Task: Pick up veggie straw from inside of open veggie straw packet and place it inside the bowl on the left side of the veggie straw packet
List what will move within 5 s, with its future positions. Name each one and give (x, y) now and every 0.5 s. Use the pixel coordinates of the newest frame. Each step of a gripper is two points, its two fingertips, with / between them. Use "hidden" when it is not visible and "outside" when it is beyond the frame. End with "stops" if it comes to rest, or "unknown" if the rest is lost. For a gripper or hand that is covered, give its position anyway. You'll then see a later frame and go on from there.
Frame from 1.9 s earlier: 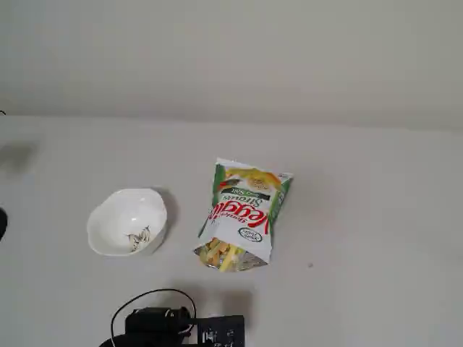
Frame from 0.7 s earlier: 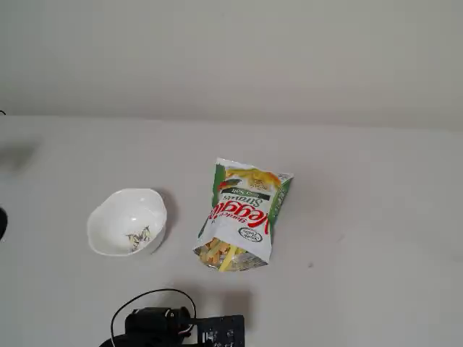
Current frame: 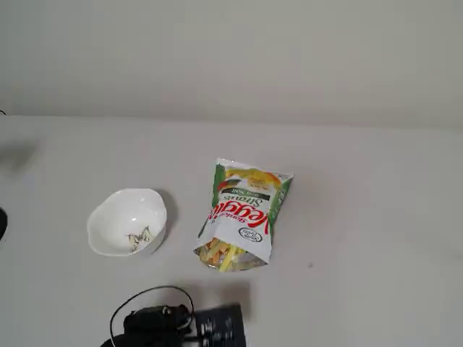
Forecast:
yellow veggie straw: (228, 259) (228, 259) (228, 259) (228, 259) (228, 259) hidden hidden (214, 280) (136, 285) (93, 231) (119, 215)
black robot gripper: outside (205, 313)/(198, 309) (226, 272)/(217, 265) (231, 269)/(220, 261) (231, 267)/(219, 259) (233, 262)/(222, 255) (236, 269)/(228, 264) (214, 288)/(208, 284) (136, 294)/(130, 290) (96, 236)/(90, 232) (122, 220)/(115, 216)

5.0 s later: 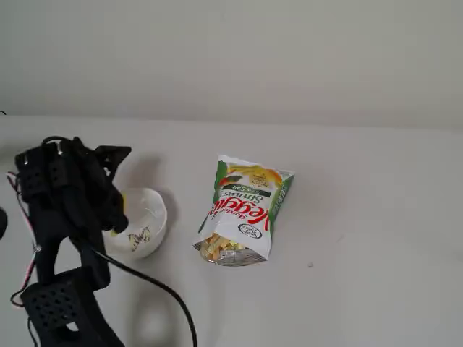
yellow veggie straw: (119, 215) (136, 229) (143, 234) stops
black robot gripper: (122, 220)/(115, 216) (131, 223)/(119, 216) (131, 235)/(116, 226) (136, 273)/(124, 265) (140, 324)/(130, 317) outside outside outside outside outside outside

